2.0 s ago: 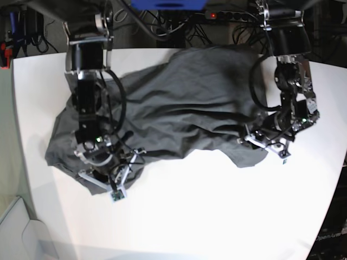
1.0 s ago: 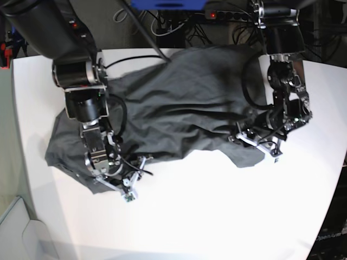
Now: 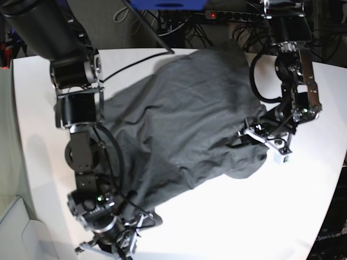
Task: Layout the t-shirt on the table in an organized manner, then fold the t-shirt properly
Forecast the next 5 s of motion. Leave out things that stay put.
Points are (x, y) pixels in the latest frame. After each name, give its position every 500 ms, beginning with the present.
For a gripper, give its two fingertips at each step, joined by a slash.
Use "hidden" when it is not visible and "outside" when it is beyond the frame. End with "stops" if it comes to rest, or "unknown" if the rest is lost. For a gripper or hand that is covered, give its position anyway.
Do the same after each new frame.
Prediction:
dark grey t-shirt: (173, 130) (173, 130) (173, 130) (173, 130) (175, 132) (179, 133) (201, 125) (223, 117) (223, 118) (227, 116) (237, 111)
robot's left gripper: (254, 138)/(243, 140) (256, 138)/(245, 140) (254, 125)/(244, 127) (237, 120)/(226, 121) (179, 127)/(168, 126) (204, 123)/(200, 123) (248, 113)/(246, 113) (272, 109)/(269, 108) (272, 107)/(269, 106) (272, 102)/(269, 101) (290, 96)/(286, 95)
robot's right gripper: (129, 247)/(127, 247) (103, 257)/(101, 257) (132, 242)/(130, 242) (116, 248)/(109, 250) (106, 204)/(95, 208) (95, 211)/(83, 215) (106, 219)/(94, 223) (173, 187)/(165, 196) (196, 181)/(188, 192) (196, 183)/(188, 193) (195, 187)/(186, 197)

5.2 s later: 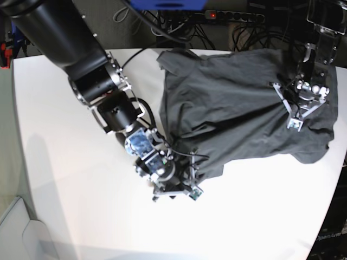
dark grey t-shirt: (241, 108) (241, 108) (236, 110) (231, 112) (229, 112) (227, 112) (228, 112) (230, 113) (227, 114) (224, 116) (204, 118)
robot's left gripper: (289, 96)/(286, 95) (289, 96)/(286, 95) (287, 96)/(284, 95) (287, 96)/(284, 95) (289, 109)/(286, 108) (290, 120)/(287, 120) (282, 141)/(278, 141) (301, 137)/(298, 137) (303, 135)/(300, 135) (302, 135)/(299, 135) (279, 144)/(275, 145)
robot's right gripper: (195, 178)/(187, 188) (193, 162)/(185, 170) (146, 184)/(145, 185) (133, 221)/(133, 221) (142, 195)/(132, 199) (159, 152)/(158, 153) (162, 114)/(161, 114) (165, 105)/(164, 106) (170, 112)/(169, 112) (152, 120)/(151, 121) (104, 129)/(103, 129)

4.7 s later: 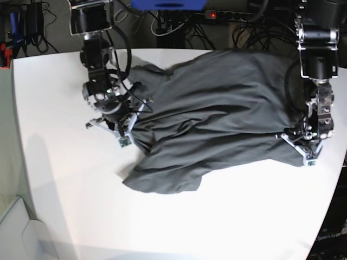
dark grey t-shirt: (218, 117) (194, 119) (187, 119) (185, 118) (183, 118) (182, 118) (182, 118) (182, 118) (183, 123) (184, 130) (184, 129)
robot's left gripper: (297, 137)/(293, 137) (271, 146)/(268, 147) (267, 162)/(264, 162) (297, 141)/(294, 142) (279, 143)/(275, 144) (284, 155)/(277, 157) (296, 166)/(278, 173) (288, 159)/(273, 167) (275, 177)/(274, 178) (283, 202)/(282, 202) (286, 186)/(272, 193)
robot's right gripper: (131, 124)/(130, 124) (91, 131)/(90, 131) (79, 130)/(78, 131) (145, 137)/(144, 138) (139, 113)/(138, 113) (137, 106)/(136, 107) (137, 106)/(136, 107) (137, 106)/(136, 107) (136, 108)/(135, 108) stops

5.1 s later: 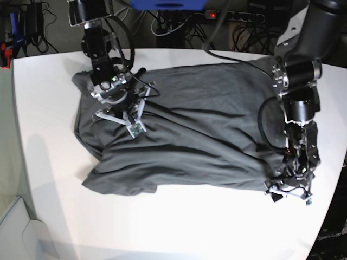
dark grey t-shirt: (184, 128) (182, 125) (182, 124) (191, 127) (200, 129) (205, 124) (208, 116) (209, 114) (209, 114) (208, 113) (205, 110)
robot's left gripper: (291, 187)/(273, 197) (286, 174)/(272, 180) (280, 170)/(267, 176) (241, 163)/(227, 166) (255, 156)/(241, 157) (283, 134)/(269, 133) (265, 150)/(250, 149) (239, 151)/(224, 151) (238, 136)/(223, 135) (232, 131)/(217, 128) (228, 120)/(213, 116)
robot's right gripper: (136, 109)/(135, 110) (139, 98)/(139, 98) (144, 89)/(143, 89) (131, 119)/(131, 119) (127, 161)/(126, 162) (143, 168)/(142, 168) (150, 169)/(149, 169) (150, 192)/(149, 193) (175, 193)/(174, 193) (189, 196)/(180, 203) (194, 182)/(186, 190)

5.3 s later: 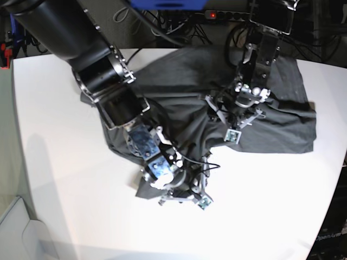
dark grey t-shirt: (203, 109) (202, 107) (202, 105) (202, 105) (202, 105) (202, 105) (202, 105) (201, 105) (201, 104) stops
robot's left gripper: (226, 113)/(211, 109) (225, 107)/(210, 102) (222, 102)/(208, 97) (223, 97)/(208, 92) stops
robot's right gripper: (204, 181)/(195, 189) (218, 165)/(210, 173) (219, 164)/(211, 173) (212, 152)/(202, 162) (206, 156)/(205, 157) (192, 200)/(190, 201) (156, 235)/(155, 235) (158, 204)/(158, 204) (165, 165)/(164, 166) (162, 173)/(162, 174) (157, 186)/(146, 191)

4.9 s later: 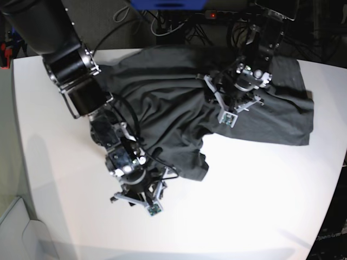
dark grey t-shirt: (199, 103) (198, 103) (197, 103) (193, 104) (189, 105) (188, 106) (189, 106) (190, 107) stops
robot's left gripper: (225, 99)/(210, 93) (225, 98)/(210, 93) (224, 99)/(210, 93) (225, 101)/(210, 95) (253, 133)/(238, 131) (249, 166)/(233, 164) (190, 144)/(175, 139) (235, 152)/(220, 149) (246, 151)/(232, 149) (251, 150)/(237, 148) (251, 151)/(237, 149)
robot's right gripper: (160, 195)/(149, 200) (146, 175)/(135, 180) (146, 171)/(143, 174) (115, 178)/(114, 178) (75, 211)/(74, 211) (94, 186)/(94, 187) (88, 152)/(87, 153) (110, 142)/(109, 142) (115, 134)/(114, 135) (106, 139)/(105, 139) (67, 151)/(66, 151)

